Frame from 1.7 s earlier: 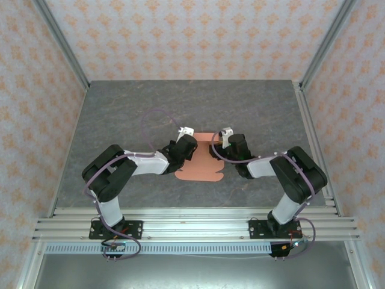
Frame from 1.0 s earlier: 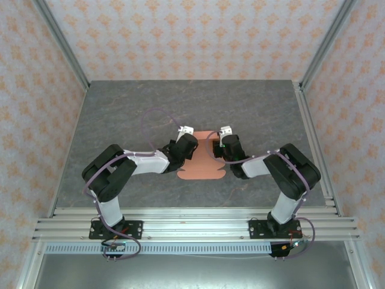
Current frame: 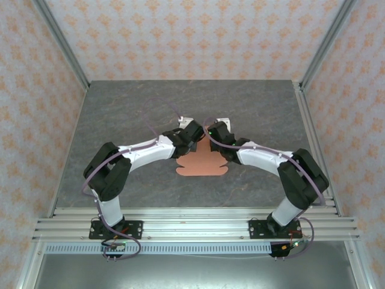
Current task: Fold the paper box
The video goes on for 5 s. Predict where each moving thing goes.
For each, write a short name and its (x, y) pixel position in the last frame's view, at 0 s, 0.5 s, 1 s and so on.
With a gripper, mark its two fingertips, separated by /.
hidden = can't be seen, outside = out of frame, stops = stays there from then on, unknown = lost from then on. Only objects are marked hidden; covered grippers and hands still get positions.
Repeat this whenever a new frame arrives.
pink paper box: (202, 152) (198, 157) (194, 160) (194, 157) (196, 161) (199, 165) (200, 164) (199, 160) (197, 156) (197, 154) (191, 158)
robot's left gripper: (184, 140)/(185, 140) (177, 152)/(178, 152) (175, 154)/(176, 154) (165, 149)/(176, 150) (166, 148)/(182, 150) (143, 143)/(162, 141) (133, 145)/(150, 139) (143, 145)/(158, 140) (150, 141)/(169, 137) (167, 142)/(188, 141) (168, 151)/(182, 151)
robot's right gripper: (219, 138)/(220, 138) (214, 150)/(215, 150) (212, 153)/(212, 153) (210, 149)/(211, 149) (213, 153)/(214, 153) (210, 153)/(211, 153) (205, 152)/(210, 149) (202, 148)/(210, 142) (214, 148)/(225, 144) (216, 149)/(230, 148) (218, 145)/(232, 146)

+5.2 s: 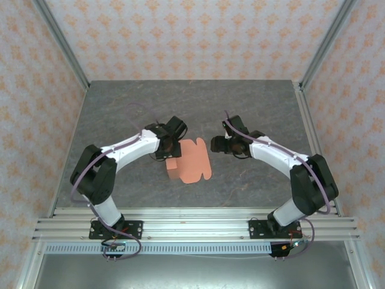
pink paper box: (187, 161) (183, 159) (178, 157) (176, 157) (179, 156) (179, 156) (183, 156) (189, 155) (195, 153) (199, 152) (199, 151)
robot's left gripper: (164, 154)/(175, 153) (159, 156)/(168, 153) (158, 155)/(166, 152) (159, 156)/(167, 152) (160, 156)/(167, 153) (159, 156)/(167, 153) (154, 154)/(171, 147) (130, 143)/(150, 133) (137, 138)/(154, 130) (162, 129)/(176, 133) (168, 128)/(178, 141)
robot's right gripper: (214, 146)/(228, 147) (204, 150)/(213, 154) (199, 145)/(206, 149) (198, 143)/(205, 146) (211, 137)/(220, 141) (195, 150)/(203, 153) (196, 147)/(196, 147) (200, 141)/(200, 141) (201, 139)/(201, 139) (196, 144)/(205, 132) (216, 143)/(230, 135)

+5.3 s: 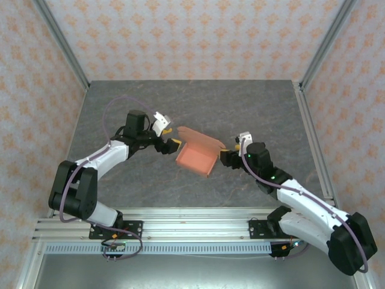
pink paper box: (199, 151) (196, 150) (193, 149) (188, 152) (182, 155) (183, 157) (184, 156) (186, 153) (189, 151) (191, 152) (195, 152)
robot's left gripper: (172, 130)/(181, 143) (175, 132)/(182, 141) (162, 139)/(174, 146) (158, 142)/(169, 148) (166, 143)/(171, 145) (156, 138)/(167, 142) (159, 144)/(172, 147) (168, 144)/(171, 145) (172, 143)/(172, 143) (174, 143)/(174, 143) (179, 146)/(179, 146)
robot's right gripper: (222, 150)/(235, 147) (216, 150)/(224, 148) (213, 146)/(213, 146) (202, 150)/(202, 150) (201, 151)/(201, 151) (202, 150)/(202, 150) (202, 150)/(202, 150) (205, 147)/(205, 147) (206, 147)/(206, 147) (209, 147)/(212, 145) (215, 142)/(218, 142)

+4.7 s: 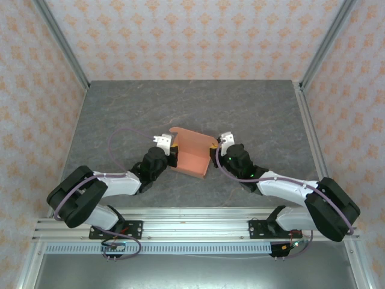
pink paper box: (192, 152) (196, 152) (199, 152) (203, 151) (207, 144) (207, 138) (204, 134) (205, 131) stops
robot's left gripper: (176, 145)/(176, 145) (181, 148)/(181, 148) (184, 146)/(184, 146) (185, 147)/(185, 147) (187, 142)/(187, 142) (188, 141)/(188, 141) (186, 139)/(186, 139) (184, 132)/(184, 132) stops
robot's right gripper: (212, 147)/(214, 146) (215, 142)/(219, 141) (218, 146)/(221, 146) (218, 143)/(222, 145) (219, 136)/(226, 138) (224, 133)/(232, 135) (227, 125)/(235, 124) (223, 123)/(229, 119) (220, 119)/(225, 116) (221, 111)/(226, 107) (217, 116)/(221, 112)

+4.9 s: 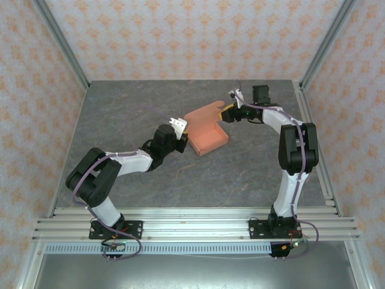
pink paper box: (206, 129) (202, 127) (197, 132) (196, 137) (194, 140) (193, 144) (192, 147) (186, 148) (184, 149) (182, 152) (181, 153)
robot's left gripper: (185, 133)/(185, 133) (184, 132)/(184, 132) (180, 133)/(180, 133) (181, 137)/(181, 137) (181, 139)/(181, 139) (179, 142)/(179, 142) (179, 146)/(179, 146) (177, 152)/(182, 154) (165, 154)/(182, 158) (139, 149)/(159, 148) (156, 146)/(173, 147)
robot's right gripper: (218, 115)/(223, 111) (217, 116)/(217, 116) (214, 127)/(214, 127) (212, 133)/(212, 133) (211, 132)/(211, 132) (208, 140)/(208, 140) (207, 145)/(207, 145) (204, 152)/(204, 152) (202, 153)/(202, 153) (201, 152)/(201, 152) (199, 153)/(199, 153)

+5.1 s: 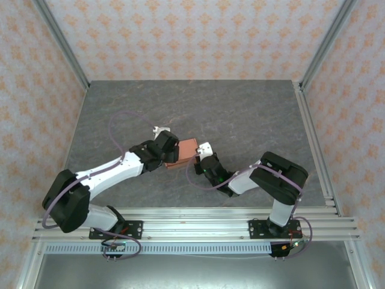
robot's left gripper: (157, 149)/(173, 150) (159, 151)/(175, 153) (159, 153)/(173, 154) (159, 151)/(173, 152) (156, 151)/(167, 150) (153, 157)/(166, 155) (154, 165)/(166, 163) (157, 168)/(170, 166) (159, 165)/(173, 163) (163, 147)/(176, 148) (166, 147)/(177, 148)
robot's right gripper: (199, 153)/(199, 153) (195, 159)/(203, 155) (206, 163)/(218, 159) (205, 144)/(214, 142) (197, 147)/(205, 145) (199, 152)/(207, 151) (198, 153)/(207, 152) (198, 156)/(207, 154) (196, 155)/(206, 153) (199, 150)/(209, 148) (199, 153)/(209, 152)

